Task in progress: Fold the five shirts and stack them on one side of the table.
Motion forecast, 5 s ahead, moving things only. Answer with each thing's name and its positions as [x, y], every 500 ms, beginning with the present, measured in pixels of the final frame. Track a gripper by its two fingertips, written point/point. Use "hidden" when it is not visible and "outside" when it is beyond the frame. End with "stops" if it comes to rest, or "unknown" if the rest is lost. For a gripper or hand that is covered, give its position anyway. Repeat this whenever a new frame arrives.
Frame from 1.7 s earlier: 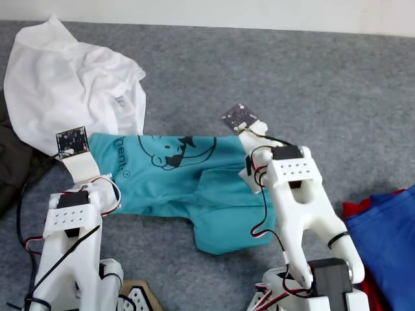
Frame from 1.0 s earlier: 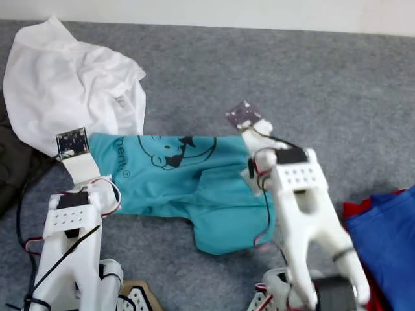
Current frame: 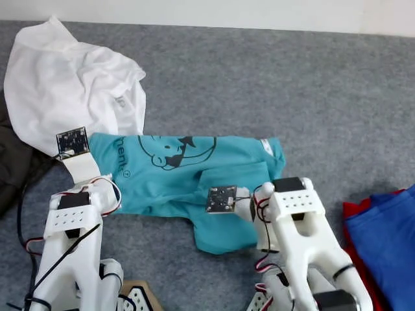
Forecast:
teal printed shirt: [191, 183] [190, 183] [189, 181] [184, 175] [182, 172] stops
left gripper: [109, 191]/[102, 193] [109, 191]/[102, 193] [109, 191]/[102, 193] [109, 191]/[102, 193] [109, 191]/[102, 193] [109, 191]/[102, 193] [109, 191]/[102, 193] [109, 191]/[102, 193] [108, 190]/[102, 192] [103, 190]/[96, 193] [86, 198]/[77, 203]
right gripper: [259, 242]/[261, 235] [259, 232]/[261, 224] [258, 213]/[260, 206] [255, 178]/[258, 172] [254, 164]/[263, 155] [240, 189]/[249, 179] [224, 199]/[231, 191] [214, 189]/[220, 183] [211, 185]/[217, 180] [213, 187]/[219, 182] [214, 198]/[220, 193]

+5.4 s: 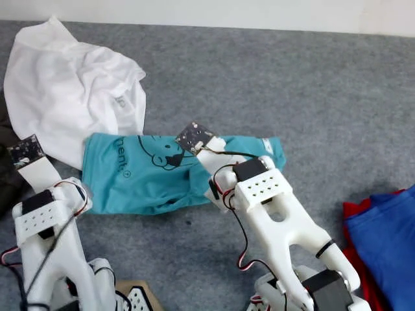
teal printed shirt: [182, 172] [182, 172] [190, 169] [199, 165] [207, 162] [226, 161] [232, 161] [235, 163] stops
left gripper: [89, 201]/[74, 210] [90, 199]/[83, 203] [125, 178]/[118, 181] [160, 157]/[153, 158] [195, 136]/[188, 136] [257, 143]/[251, 141] [280, 159]/[274, 155] [284, 162]/[273, 156] [298, 132]/[239, 127] [214, 146]/[172, 139] [189, 155]/[163, 151]
right gripper: [214, 198]/[220, 193] [214, 198]/[220, 193] [231, 192]/[237, 189] [248, 186]/[254, 184] [265, 180]/[272, 180] [300, 178]/[306, 181] [311, 179]/[318, 183] [313, 180]/[320, 184] [305, 179]/[311, 183] [272, 162]/[289, 163] [264, 162]/[281, 162]

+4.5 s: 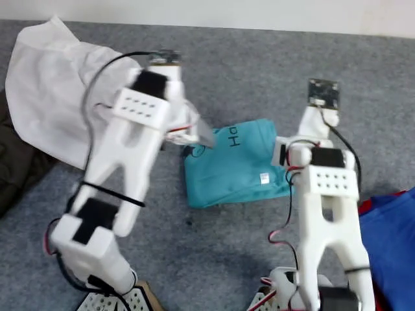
teal printed shirt: [235, 163] [235, 164] [235, 164] [237, 165] [296, 173] [355, 181] [382, 206] [394, 232] [397, 253] [398, 256] [398, 258]
left gripper: [214, 146]/[172, 139] [189, 155]/[163, 151] [164, 164]/[154, 163] [161, 167]/[154, 167] [161, 167]/[155, 167] [162, 166]/[155, 166] [162, 166]/[156, 166] [162, 166]/[156, 166] [162, 167]/[156, 167] [157, 165]/[151, 165] [148, 152]/[135, 153]
right gripper: [272, 162]/[289, 163] [264, 162]/[281, 162] [256, 162]/[273, 160] [265, 161]/[271, 160] [317, 170]/[323, 171] [369, 178]/[375, 182] [400, 212]/[402, 218] [414, 236]/[414, 243] outside [386, 211]/[397, 222] [361, 202]/[371, 211]

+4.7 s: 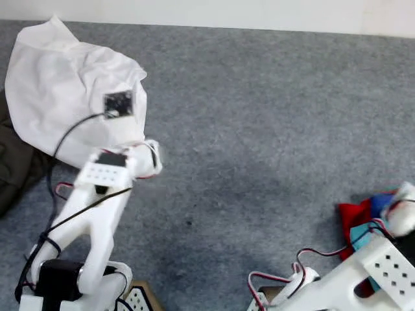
white shirt: [74, 97] [74, 97] [74, 97] [74, 97] [74, 97] [79, 98] [102, 99] [126, 101] [203, 121] [202, 132] [202, 132]
left gripper: [156, 165]/[148, 165] [142, 143]/[126, 146] [129, 121]/[104, 127] [118, 103]/[89, 111] [116, 102]/[100, 107] [122, 100]/[115, 103] [154, 95]/[147, 97] [186, 91]/[180, 91] [260, 108]/[241, 108] [267, 93]/[208, 97] [169, 106]/[139, 110]
right gripper: [386, 211]/[397, 222] [345, 196]/[354, 203] [304, 181]/[312, 185] [271, 168]/[278, 170] [271, 168]/[278, 170] [271, 168]/[278, 170] [271, 168]/[278, 170] [270, 168]/[278, 170] [271, 168]/[278, 170] [266, 172]/[274, 173] [239, 192]/[253, 186]

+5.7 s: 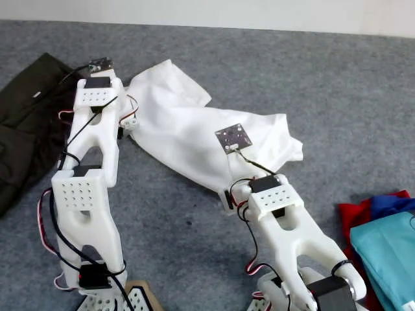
white shirt: [204, 132] [213, 132] [218, 122] [224, 112] [226, 107] [223, 110] [222, 111] [222, 111] [222, 111] [224, 111] [193, 128]
left gripper: [133, 130]/[126, 131] [147, 117]/[141, 118] [148, 113]/[141, 115] [149, 110]/[142, 112] [151, 110]/[144, 112] [154, 116]/[148, 117] [157, 120]/[150, 122] [160, 124]/[152, 126] [163, 128]/[153, 130] [163, 119]/[157, 121] [112, 131]/[104, 134]
right gripper: [231, 201]/[238, 198] [246, 188]/[253, 185] [264, 142]/[271, 140] [282, 95]/[290, 95] [290, 78]/[299, 77] [281, 105]/[295, 103] [274, 123]/[290, 120] [269, 135]/[284, 133] [263, 148]/[279, 145] [261, 159]/[276, 156] [261, 161]/[276, 157]

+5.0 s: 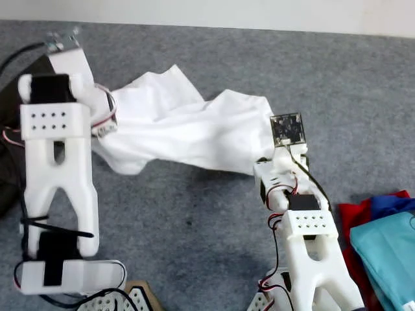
white shirt: [193, 128] [194, 132] [189, 133] [189, 134] [191, 133] [193, 127] [195, 123] [195, 125] [196, 126] [199, 126] [202, 126]
left gripper: [112, 131]/[104, 134] [120, 143]/[113, 144] [115, 145]/[96, 152] [101, 153]/[93, 157] [115, 143]/[108, 145] [119, 113]/[112, 116] [123, 94]/[115, 97] [121, 117]/[109, 118] [123, 136]/[109, 136] [136, 140]/[126, 141] [141, 141]/[133, 142]
right gripper: [261, 161]/[276, 157] [261, 161]/[276, 157] [262, 166]/[272, 163] [262, 166]/[272, 163] [262, 166]/[272, 163] [262, 166]/[272, 163] [262, 166]/[272, 163] [261, 166]/[272, 163] [261, 166]/[271, 163] [261, 166]/[271, 163] [248, 178]/[259, 175]

